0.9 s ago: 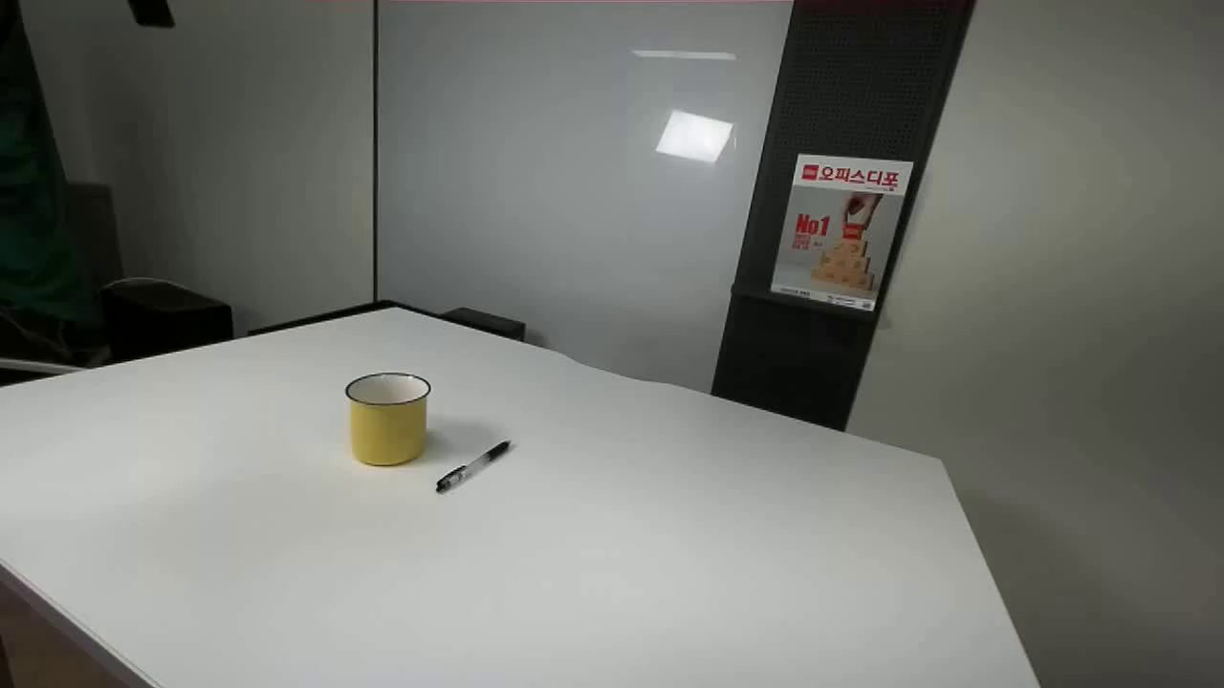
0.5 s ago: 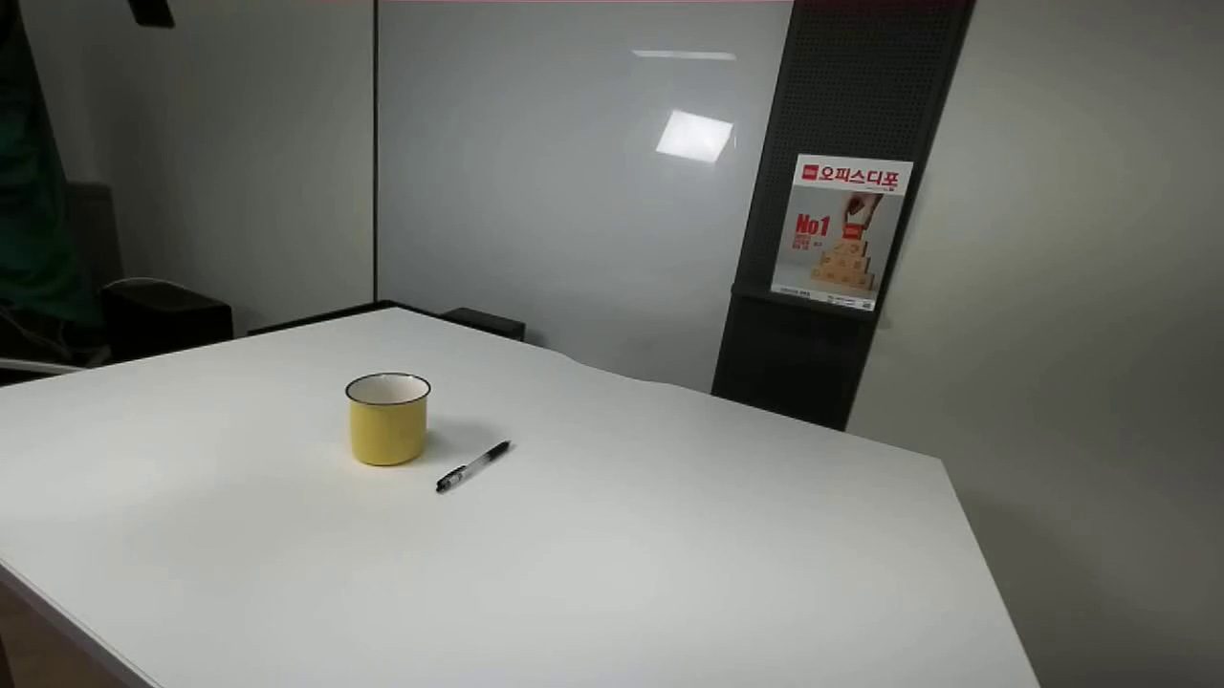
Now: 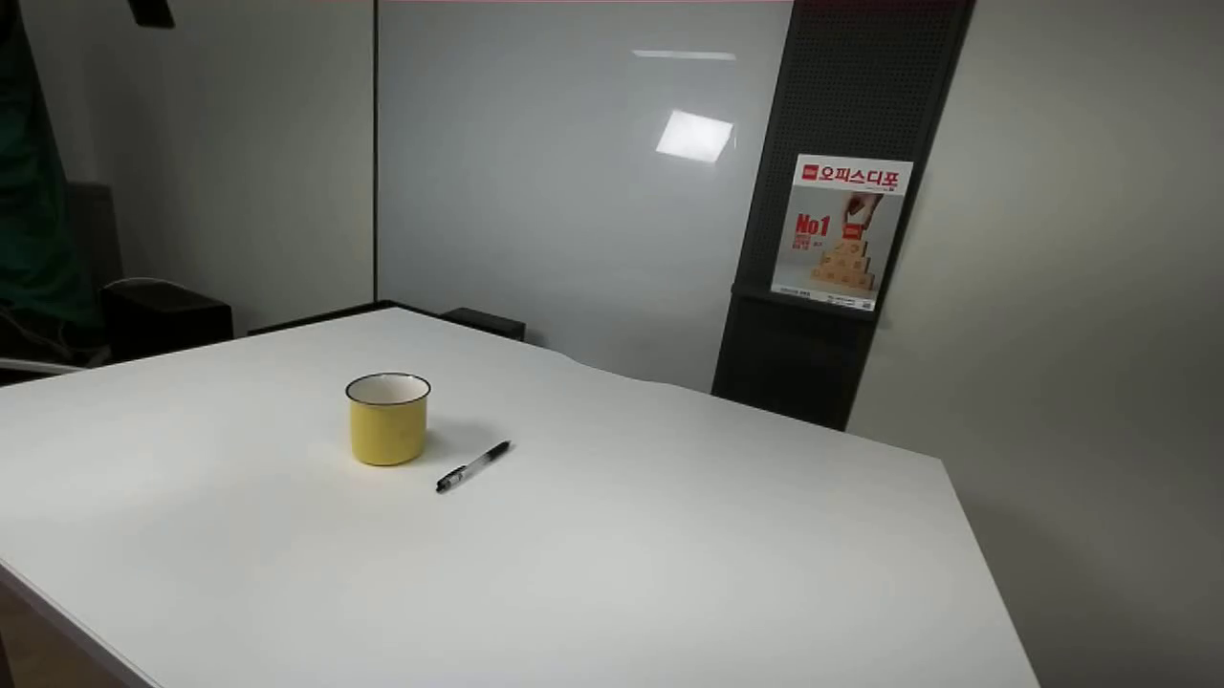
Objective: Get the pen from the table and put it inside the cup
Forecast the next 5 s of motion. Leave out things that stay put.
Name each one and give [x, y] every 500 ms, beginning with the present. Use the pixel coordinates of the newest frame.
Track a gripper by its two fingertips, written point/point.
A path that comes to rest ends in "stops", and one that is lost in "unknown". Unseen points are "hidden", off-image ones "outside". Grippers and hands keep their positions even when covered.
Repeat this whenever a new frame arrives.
gripper: outside/[161, 20] [350, 89]/[290, 98] [460, 239]/[391, 221] [512, 344]/[445, 321] [528, 366]/[465, 343] [525, 381]/[460, 364] [497, 421]/[436, 401] [507, 453]/[449, 430] [514, 463]/[458, 440] [508, 469]/[470, 454] [495, 466]/[485, 462]

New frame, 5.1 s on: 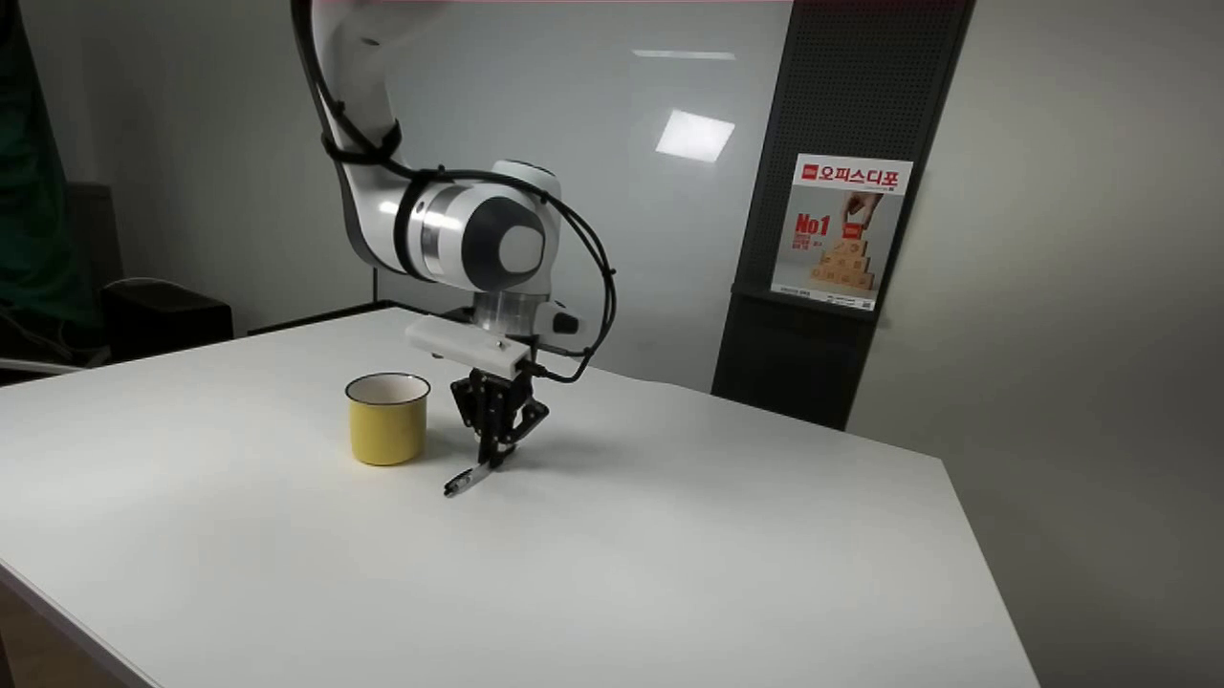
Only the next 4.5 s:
black and clear pen: [480, 470] [443, 409] [405, 349] [366, 302] [350, 331] [348, 345] [348, 354] [357, 371] [373, 411] [373, 411]
gripper: [494, 465]/[486, 462] [499, 446]/[492, 443] [468, 349]/[459, 346] [383, 310]/[374, 306] [363, 342]/[355, 338] [364, 358]/[358, 354] [363, 367]/[358, 363] [371, 385]/[367, 380] [379, 393]/[368, 377] [420, 369]/[396, 338]

